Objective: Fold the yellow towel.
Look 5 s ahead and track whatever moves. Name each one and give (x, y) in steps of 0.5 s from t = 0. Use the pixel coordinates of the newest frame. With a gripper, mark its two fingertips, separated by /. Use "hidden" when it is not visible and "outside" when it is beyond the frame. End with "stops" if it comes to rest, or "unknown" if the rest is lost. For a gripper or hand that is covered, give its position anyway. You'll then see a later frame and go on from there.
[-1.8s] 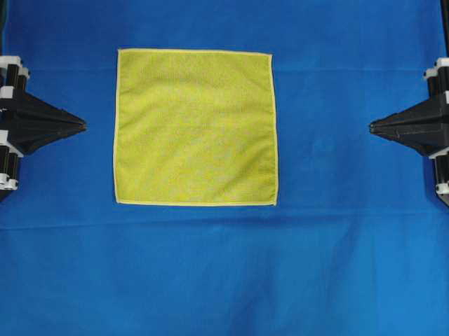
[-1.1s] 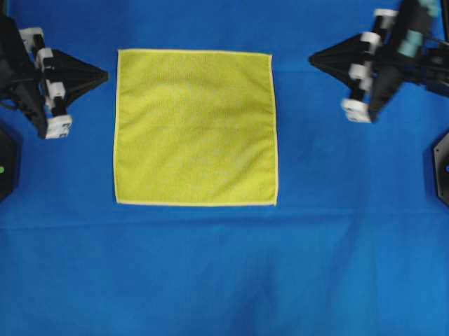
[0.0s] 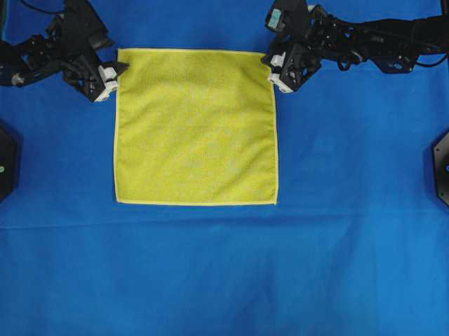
yellow towel: (196, 127) (196, 126) (196, 129) (195, 135) (195, 147) (194, 159) (194, 166) (194, 168) (194, 167) (195, 163) (197, 157)
robot's left gripper: (116, 39)/(133, 67) (121, 56)/(124, 60) (116, 44)/(119, 49) (120, 92)/(121, 98) (120, 169)/(120, 175) (116, 194)/(115, 200) (123, 174)/(117, 211) (122, 130)/(123, 167) (124, 115)/(129, 149) (127, 129)/(128, 135) (126, 128)/(127, 134)
robot's right gripper: (259, 64)/(274, 38) (263, 57)/(269, 46) (264, 48)/(270, 37) (269, 92)/(273, 80) (268, 166)/(271, 153) (269, 191)/(271, 177) (265, 204)/(269, 163) (262, 148)/(272, 111) (261, 137)/(274, 105) (264, 128)/(269, 117) (265, 124)/(270, 113)

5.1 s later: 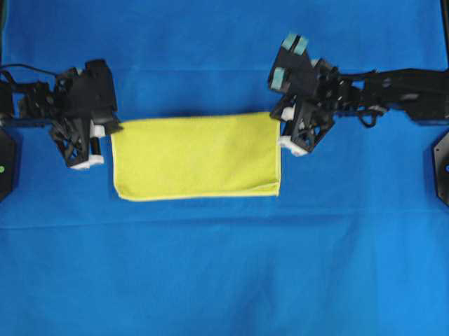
yellow towel: (197, 156) (198, 134) (219, 125) (239, 120) (260, 118) (303, 126) (304, 134) (271, 136) (268, 136) (261, 135) (255, 138)
robot's left gripper: (126, 125)/(127, 131) (118, 112)/(119, 118) (143, 147)/(143, 154) (211, 188)/(209, 196) (257, 197)/(255, 205) (319, 207)/(317, 215) (303, 210)/(302, 217) (249, 211)/(248, 218) (247, 209)/(245, 221) (241, 189)/(232, 231) (195, 147)/(189, 193)
robot's right gripper: (267, 120)/(272, 109) (278, 107)/(283, 95) (280, 75)/(286, 63) (264, 33)/(271, 21) (255, 25)/(262, 12) (306, 34)/(313, 22) (295, 42)/(302, 30) (246, 52)/(252, 40) (244, 54)/(250, 42) (238, 64)/(253, 30) (272, 77)/(286, 39)

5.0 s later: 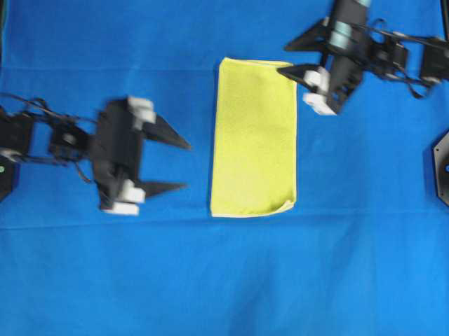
yellow towel: (255, 138) (255, 138) (255, 138) (255, 138) (255, 137) (255, 136) (255, 131) (255, 127) (254, 142) (253, 161) (253, 167)
robot's left gripper: (194, 147)/(189, 192) (136, 101)/(138, 145) (135, 103)/(138, 145) (194, 70)/(203, 110) (230, 46)/(243, 79) (225, 50)/(235, 75) (229, 61)/(231, 67) (233, 50)/(235, 56) (228, 90)/(229, 96) (220, 164)/(220, 171) (221, 187)/(220, 194)
robot's right gripper: (273, 77)/(287, 39) (330, 102)/(343, 65) (331, 103)/(344, 67) (302, 71)/(320, 39) (278, 73)/(295, 44) (283, 72)/(295, 52) (286, 67)/(293, 56) (288, 55)/(296, 44) (287, 90)/(293, 77) (290, 158)/(293, 144) (288, 183)/(291, 169)

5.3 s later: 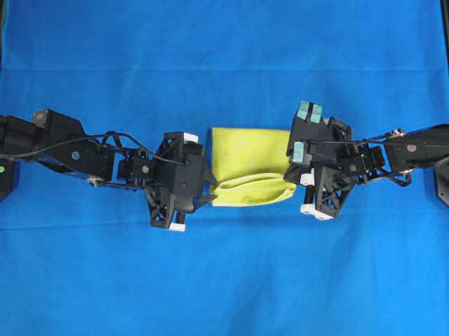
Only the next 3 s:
robot's left gripper: (223, 182)/(220, 202) (221, 176)/(217, 200) (166, 153)/(160, 182) (90, 134)/(85, 164) (70, 139)/(65, 165) stops
robot's right gripper: (283, 186)/(286, 170) (282, 198)/(289, 159) (313, 173)/(317, 126) (377, 152)/(380, 104) (386, 151)/(390, 108) stops

